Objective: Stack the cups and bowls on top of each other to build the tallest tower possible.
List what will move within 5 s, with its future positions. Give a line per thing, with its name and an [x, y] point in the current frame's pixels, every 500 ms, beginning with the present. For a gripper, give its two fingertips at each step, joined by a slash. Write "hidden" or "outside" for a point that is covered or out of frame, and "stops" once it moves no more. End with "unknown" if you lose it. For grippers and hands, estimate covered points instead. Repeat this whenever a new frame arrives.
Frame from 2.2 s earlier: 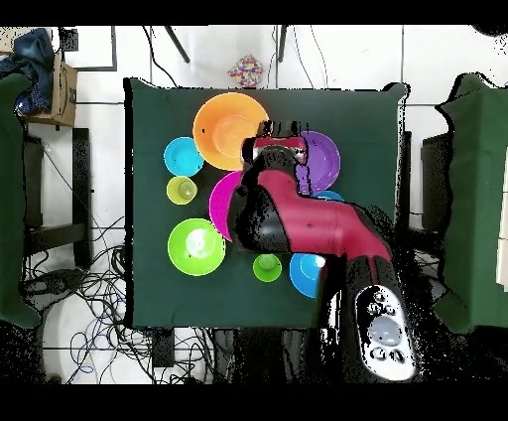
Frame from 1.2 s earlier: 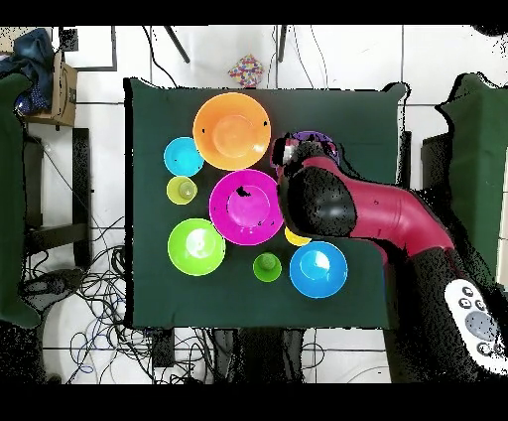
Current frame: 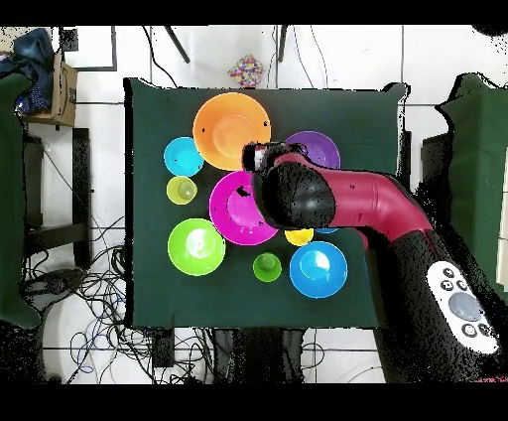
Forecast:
gripper: [258, 144]/[277, 144] [251, 168]/[269, 166] [254, 169]/[272, 167] [261, 165]/[278, 162] [279, 166]/[296, 164] [293, 168]/[311, 166] [292, 173]/[309, 171] [290, 178]/[306, 175] [297, 182]/[313, 179] [307, 184]/[322, 181] [305, 186]/[321, 183]

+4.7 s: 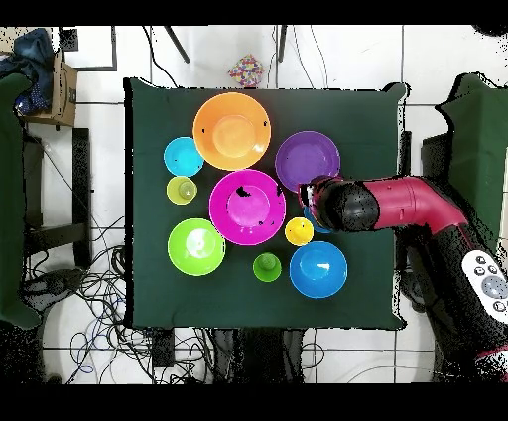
gripper: [308, 184]/[324, 181] [302, 188]/[318, 185] [296, 194]/[310, 190] [291, 199]/[305, 195] [288, 202]/[302, 198] [289, 200]/[303, 195] [300, 192]/[314, 188] [305, 185]/[321, 181] [302, 191]/[317, 186] [299, 201]/[314, 195] [298, 206]/[312, 199]

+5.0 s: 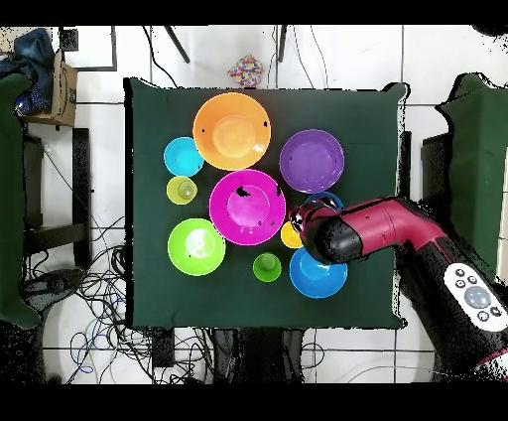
small translucent blue bowl: [322, 212] [322, 212] [322, 212] [322, 212] [318, 207] [321, 203] [321, 203] [322, 202] [327, 204] [332, 197] [332, 194]
purple bowl: [312, 161] [312, 161] [312, 161] [312, 161] [310, 154] [309, 149] stops
gripper: [298, 206]/[312, 199] [296, 208]/[309, 201] [294, 213]/[307, 205] [288, 214]/[301, 207] [295, 214]/[296, 213] [302, 213]/[302, 213] [302, 213]/[302, 213] [303, 213]/[303, 213] [308, 210]/[308, 210] [314, 204]/[314, 204] [315, 199]/[315, 199]

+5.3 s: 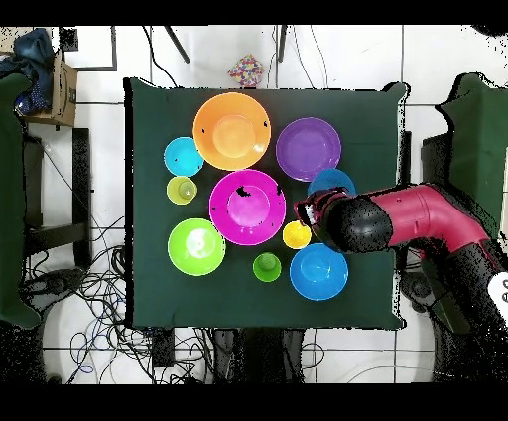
small translucent blue bowl: [331, 192] [324, 188] [307, 180] [286, 178] [272, 181] [259, 180] [250, 181] [258, 185] [267, 182] [269, 179] [261, 178]
gripper: [313, 197]/[313, 197] [306, 194]/[306, 194] [288, 185]/[288, 185] [267, 185]/[267, 185] [254, 192]/[254, 192] [241, 190]/[241, 190] [234, 197]/[234, 197] [241, 202]/[241, 202] [252, 197]/[252, 197] [252, 193]/[252, 193] [242, 191]/[242, 191]

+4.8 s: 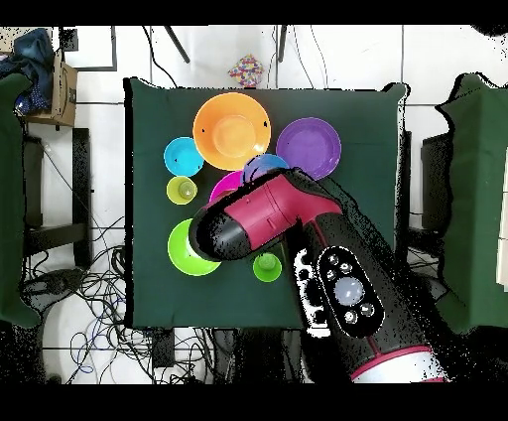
small translucent blue bowl: [266, 179] [255, 176] [258, 175] [261, 175] [258, 178] [245, 178] [232, 173] [219, 166] [206, 158] [197, 157] [197, 160]
gripper: [246, 192]/[246, 192] [237, 190]/[237, 190] [242, 190]/[242, 190] [244, 189]/[244, 189] [239, 191]/[239, 191] [223, 187]/[223, 187] [208, 177]/[208, 177] [195, 171]/[195, 171] [181, 160]/[181, 160] [175, 162]/[175, 162] [173, 173]/[173, 173]

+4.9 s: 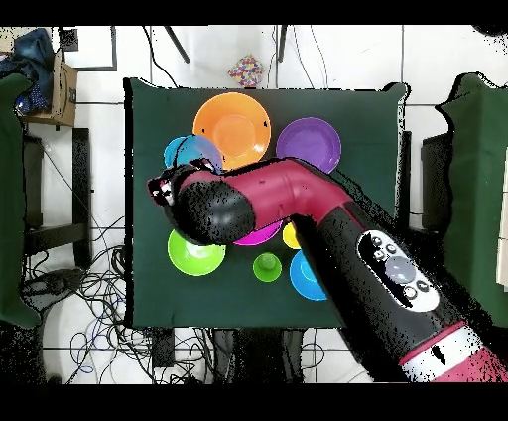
small translucent blue bowl: [197, 160] [198, 163] [208, 162] [222, 163] [233, 162] [237, 164] [234, 148] [233, 147] [233, 148] [233, 148] hidden
gripper: [174, 170]/[174, 170] [173, 176]/[173, 176] [183, 176]/[183, 176] [200, 175]/[200, 175] [212, 174]/[212, 174] [211, 178]/[225, 167] [217, 177]/[232, 166] [222, 174]/[237, 164] [226, 167]/[241, 157] [217, 149]/[233, 139] [207, 136]/[222, 127]

